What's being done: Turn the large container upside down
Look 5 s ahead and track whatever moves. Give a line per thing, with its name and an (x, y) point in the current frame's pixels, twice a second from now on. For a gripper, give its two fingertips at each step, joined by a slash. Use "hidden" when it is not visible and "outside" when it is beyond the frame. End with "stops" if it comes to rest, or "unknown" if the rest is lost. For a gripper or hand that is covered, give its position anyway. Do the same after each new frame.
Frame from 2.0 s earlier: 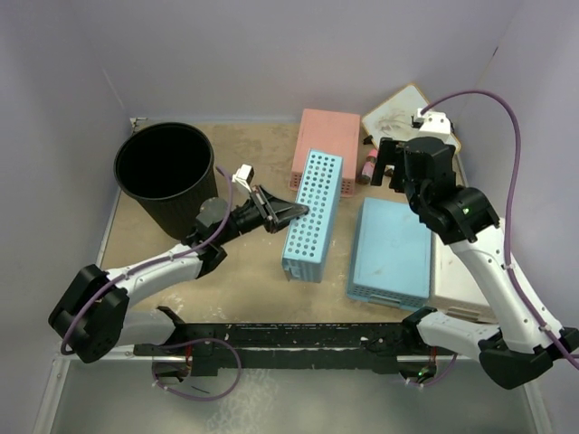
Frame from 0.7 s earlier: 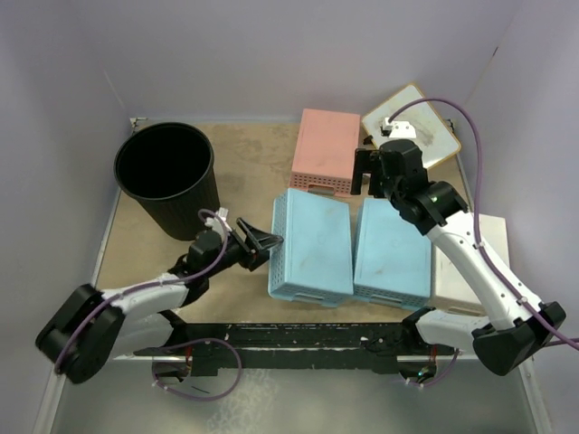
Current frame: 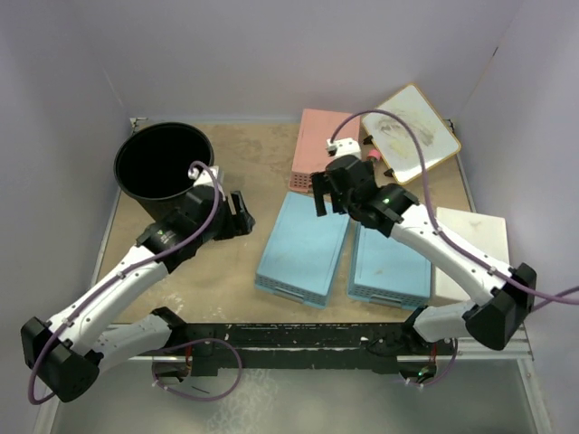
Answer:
large black bin: (172, 181) (172, 181) (172, 181) (172, 181) (175, 183) (205, 153) (204, 169) (213, 175) stops
robot's left gripper: (229, 224)/(253, 220) (193, 143)/(228, 140) (197, 149)/(229, 151) (194, 159)/(217, 160) (212, 162)/(215, 162) (220, 131)/(222, 130) (197, 153)/(199, 152) (188, 178)/(193, 171) (177, 187)/(189, 171) (177, 186)/(182, 179) (186, 181)/(188, 178)
robot's right gripper: (324, 199)/(358, 192) (317, 206)/(350, 198) (317, 207)/(351, 200) (317, 210)/(350, 203) (316, 209)/(349, 203) (316, 210)/(349, 203) (316, 212)/(349, 205) (314, 215)/(347, 208) (311, 218)/(343, 210) stops

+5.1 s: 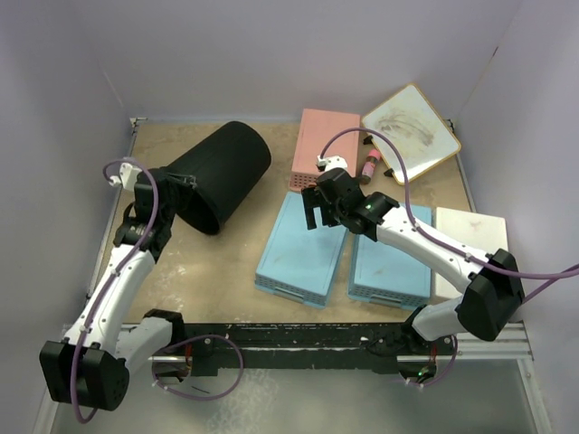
large black bin: (217, 176) (223, 169) (214, 186) (213, 187) (213, 186) (218, 178) (227, 162) (233, 165) (239, 179) (245, 179) (245, 179)
robot's left gripper: (190, 180)/(192, 178) (205, 168)/(205, 167) (193, 192)/(193, 190) (193, 194)/(193, 193) (193, 194)/(193, 192) (191, 189)/(191, 188) (195, 190)/(195, 189) (197, 194)/(197, 192) (207, 222)/(208, 219) (187, 203)/(196, 192) (158, 218)/(181, 198)
robot's right gripper: (310, 217)/(342, 209) (311, 216)/(343, 209) (303, 215)/(334, 207) (250, 144)/(275, 144) (234, 149)/(253, 151) (237, 143)/(255, 141) (229, 120)/(247, 111) (220, 124)/(237, 112) (178, 201)/(188, 185) (207, 180)/(230, 162) (318, 176)/(351, 172)

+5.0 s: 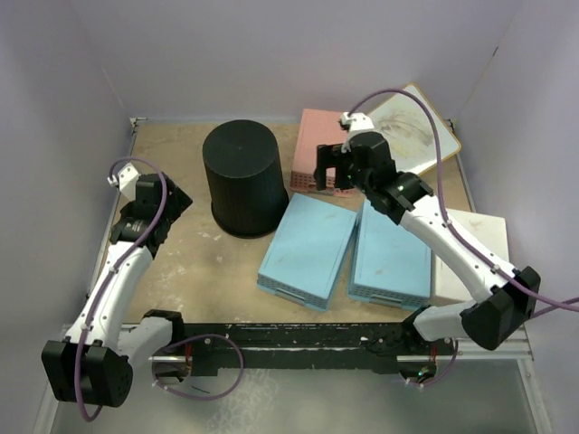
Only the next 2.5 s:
robot's left gripper: (159, 219)/(181, 198) (143, 208)/(170, 188) (133, 196)/(161, 174) (176, 188)/(204, 177) (163, 186)/(192, 172) (131, 179)/(160, 160)
robot's right gripper: (314, 174)/(348, 169) (330, 186)/(360, 193) (331, 179)/(355, 189) (322, 181)/(336, 188) (324, 178)/(338, 183) (339, 165)/(358, 167)

